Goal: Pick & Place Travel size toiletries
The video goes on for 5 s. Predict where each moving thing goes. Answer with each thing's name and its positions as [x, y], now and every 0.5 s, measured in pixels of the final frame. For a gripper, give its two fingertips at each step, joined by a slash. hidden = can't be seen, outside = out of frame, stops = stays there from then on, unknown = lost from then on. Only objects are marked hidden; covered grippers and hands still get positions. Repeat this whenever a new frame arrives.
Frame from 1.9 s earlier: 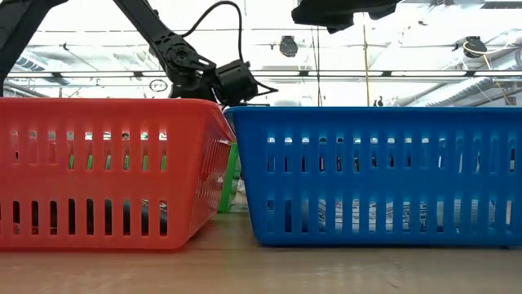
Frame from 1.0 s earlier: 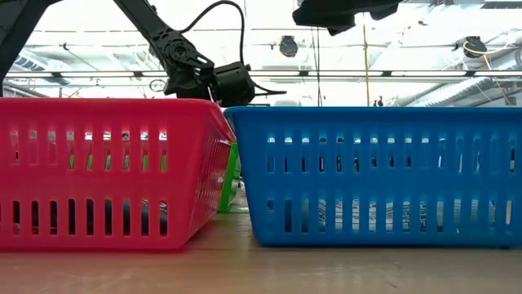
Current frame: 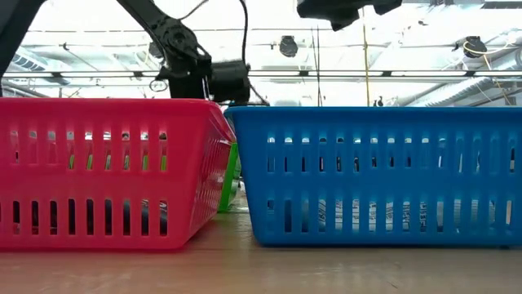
white toothpaste tube: hidden hidden hidden hidden hidden hidden hidden [230, 29] [244, 32] [259, 35] [275, 31]
robot's left gripper: [184, 180]/[213, 186] [197, 184]/[219, 193] [192, 190]/[211, 197] [198, 192]/[201, 194] [217, 161]/[218, 161] [222, 105]/[222, 104] [215, 44]/[214, 43] [245, 32]/[244, 32] [278, 33]/[278, 33] [279, 34]/[279, 33] [281, 41]/[280, 28]
robot's right gripper: [313, 7]/[303, 16] [315, 7]/[305, 16] [314, 6]/[305, 16] [314, 7]/[304, 17] [323, 38]/[314, 44] [312, 38]/[306, 45] [285, 19]/[284, 28] [276, 17]/[274, 39] [277, 12]/[274, 35] [275, 17]/[274, 26] [274, 21]/[274, 22]

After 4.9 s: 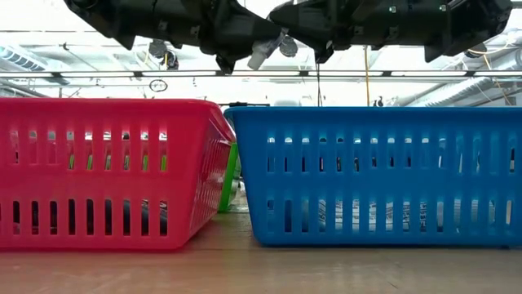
white toothpaste tube: [271, 37] [290, 10] [356, 35] [386, 53] [407, 79] [424, 101] stops
robot's left gripper: [281, 40]/[280, 32] [242, 41]/[240, 17] [229, 67]/[232, 49] [230, 76]/[232, 62] [229, 78]/[232, 63] [229, 77]/[232, 64] [229, 77]/[232, 64] [220, 103]/[232, 94] [233, 158]/[249, 151] [248, 168]/[268, 165] [230, 187]/[251, 189]
robot's right gripper: [274, 20]/[274, 22] [283, 5]/[281, 8] [356, 6]/[352, 10] [380, 27]/[370, 36] [395, 12]/[361, 40] outside/[354, 33] outside/[407, 10] outside/[370, 2] outside/[335, 4] [358, 13]/[339, 23] [359, 14]/[340, 24]

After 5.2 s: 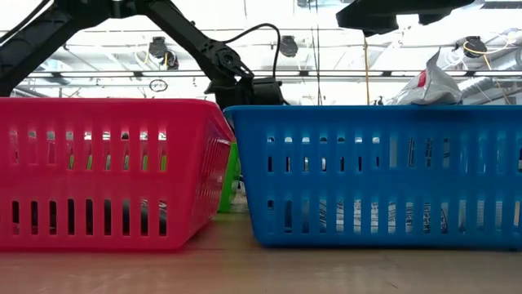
black toiletry tube: hidden hidden hidden hidden hidden [181, 44] [150, 74] [121, 114] [100, 153] [105, 200] [116, 216]
robot's left gripper: [231, 187]/[249, 189] [239, 186]/[245, 188] [247, 125]/[252, 126] [206, 78]/[209, 75] [198, 53]/[191, 45] [171, 43]/[160, 28] [103, 68]/[83, 47] [68, 147]/[31, 136] [78, 146]/[38, 129] [123, 93]/[46, 44] [175, 9]/outside
robot's right gripper: [359, 14]/[340, 24] [359, 14]/[340, 24] [362, 21]/[342, 31] [358, 19]/[339, 30] [349, 23]/[333, 33] [349, 22]/[333, 33] [347, 24]/[331, 34] [346, 21]/[331, 34] [350, 33]/[335, 43] [346, 20]/[332, 34] [332, 34]/[323, 43]

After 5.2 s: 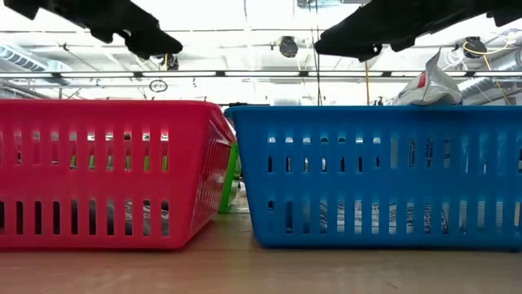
clear plastic toiletry packet: hidden hidden hidden hidden hidden hidden hidden hidden [308, 103] [314, 81] [309, 105]
robot's left gripper: [182, 45]/[157, 23] [169, 61]/[145, 39] [175, 71]/[161, 55] [177, 78]/[169, 65] stops
robot's right gripper: [324, 40]/[317, 49] [305, 116]/[307, 116] [298, 151]/[304, 151] [293, 177]/[297, 176] [295, 178]/[297, 178] [295, 174]/[295, 174] [284, 131]/[284, 131] [298, 118]/[298, 118] [299, 100]/[299, 100] [304, 52]/[304, 52] [304, 105]/[304, 105]

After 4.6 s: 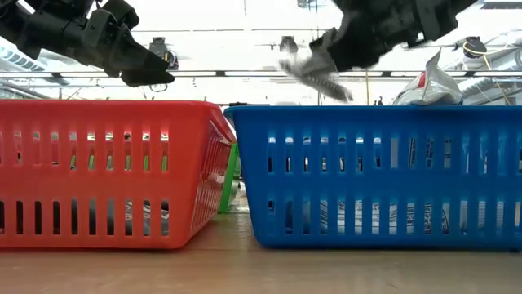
clear plastic toiletry packet: [316, 76] [307, 115] hidden hidden hidden hidden hidden hidden hidden hidden hidden
robot's right gripper: [303, 65]/[303, 65] [304, 105]/[304, 105] [310, 108]/[304, 110] [306, 84]/[296, 89] [343, 132]/[330, 141] [307, 73]/[297, 80] [279, 126]/[284, 130] [284, 173]/[289, 175] [286, 177]/[288, 180] [290, 181]/[290, 181] [286, 173]/[286, 173]

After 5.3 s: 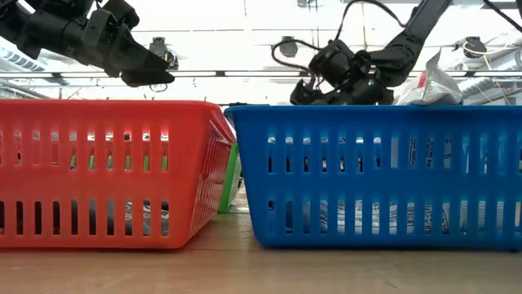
rounded plastic-wrapped toiletry: hidden hidden [282, 109] [294, 89] hidden hidden hidden hidden hidden hidden hidden
robot's right gripper: [283, 153]/[283, 153] [281, 120]/[281, 120] [288, 80]/[288, 80] [307, 68]/[307, 68] [347, 111]/[347, 111] [345, 110]/[345, 110] [341, 117]/[341, 117] [335, 111]/[331, 114] [347, 79]/[332, 89] [349, 142]/[341, 146] [338, 48]/[331, 55]

